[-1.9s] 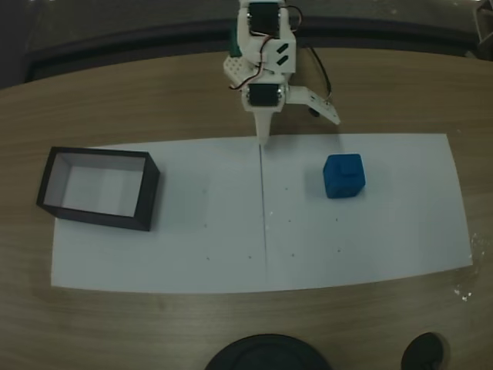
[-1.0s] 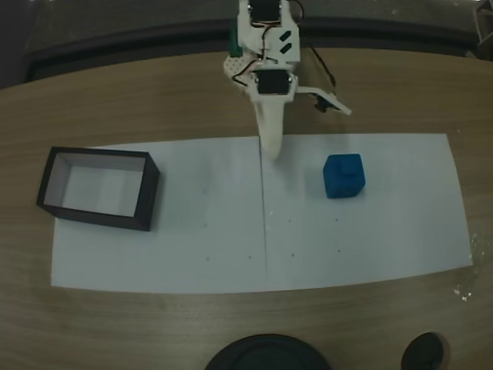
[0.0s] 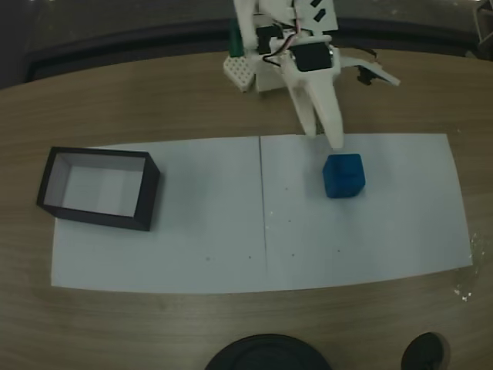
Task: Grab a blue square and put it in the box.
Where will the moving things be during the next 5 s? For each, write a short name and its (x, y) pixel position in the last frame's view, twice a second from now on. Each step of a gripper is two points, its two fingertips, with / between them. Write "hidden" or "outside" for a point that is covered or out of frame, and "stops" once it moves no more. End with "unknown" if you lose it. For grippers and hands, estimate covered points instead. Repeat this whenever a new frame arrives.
white robot gripper: (337, 148)/(311, 136) (370, 158)/(333, 144) (403, 169)/(355, 151) (396, 185)/(350, 156) (376, 185)/(336, 148) (372, 184)/(335, 149) (374, 185)/(336, 150) (371, 192)/(337, 156) (370, 196)/(337, 159) (362, 187)/(338, 160) (359, 184)/(338, 160)

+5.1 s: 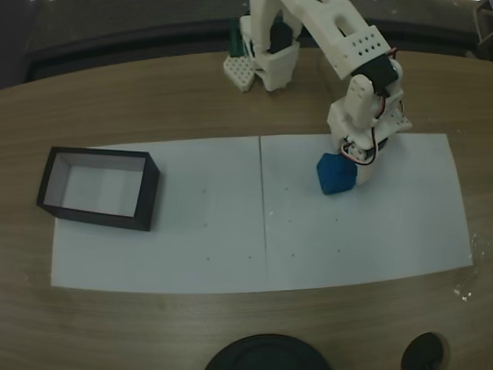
blue cube: (337, 173) (326, 179) (230, 183) (142, 180) (91, 152) (79, 139) (85, 148) (86, 149) (87, 153) (86, 172) (85, 176)
white robot gripper: (358, 183)/(338, 160) (350, 192)/(330, 166) (245, 201)/(239, 177) (148, 201)/(153, 179) (89, 170)/(99, 154) (73, 154)/(85, 142) (80, 164)/(93, 149) (81, 165)/(94, 150) (83, 164)/(95, 151) (90, 153)/(96, 148) (210, 197)/(212, 189)

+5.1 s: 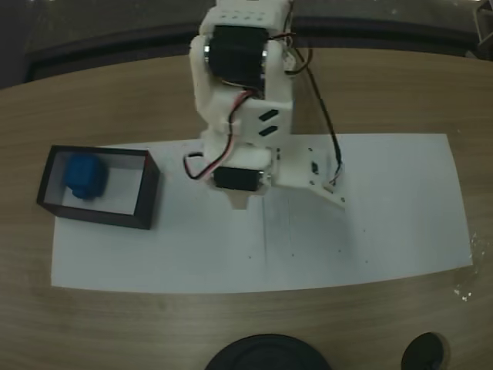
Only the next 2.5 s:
white robot gripper: (240, 208)/(240, 199) (255, 144)/(255, 139) (267, 102)/(267, 99) (268, 141)/(268, 137) (270, 153)/(270, 148) (273, 145)/(273, 140)

